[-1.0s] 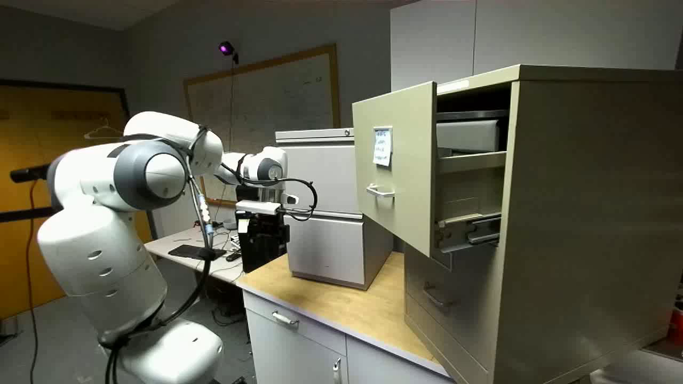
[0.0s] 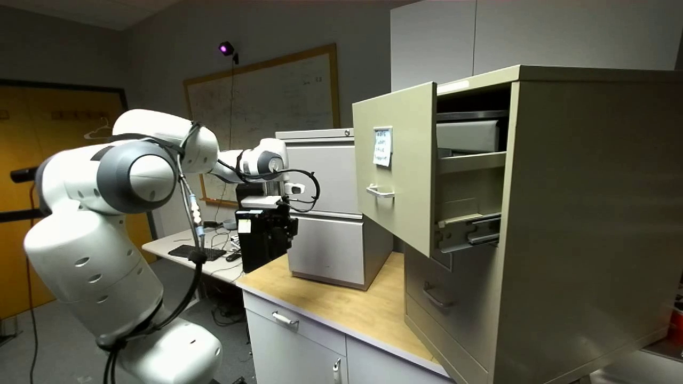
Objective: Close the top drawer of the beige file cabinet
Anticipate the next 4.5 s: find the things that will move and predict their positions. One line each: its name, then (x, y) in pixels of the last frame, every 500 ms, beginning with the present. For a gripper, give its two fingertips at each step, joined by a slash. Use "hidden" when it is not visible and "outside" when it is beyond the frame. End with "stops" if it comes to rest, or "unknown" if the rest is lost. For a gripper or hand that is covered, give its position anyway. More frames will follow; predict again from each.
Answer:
beige file drawer with paper label: (427, 166) (427, 166) (427, 166) (427, 166) (427, 166) (434, 166) (445, 164) (453, 161) (458, 159) (460, 159)
gripper: (288, 248)/(274, 246) (303, 237)/(300, 236) (322, 228)/(322, 228) (342, 204)/(342, 204) (362, 187)/(362, 187) (368, 187)/(368, 187) (387, 185)/(387, 185) (402, 183)/(402, 183) (410, 182)/(410, 182) (416, 182)/(415, 182)

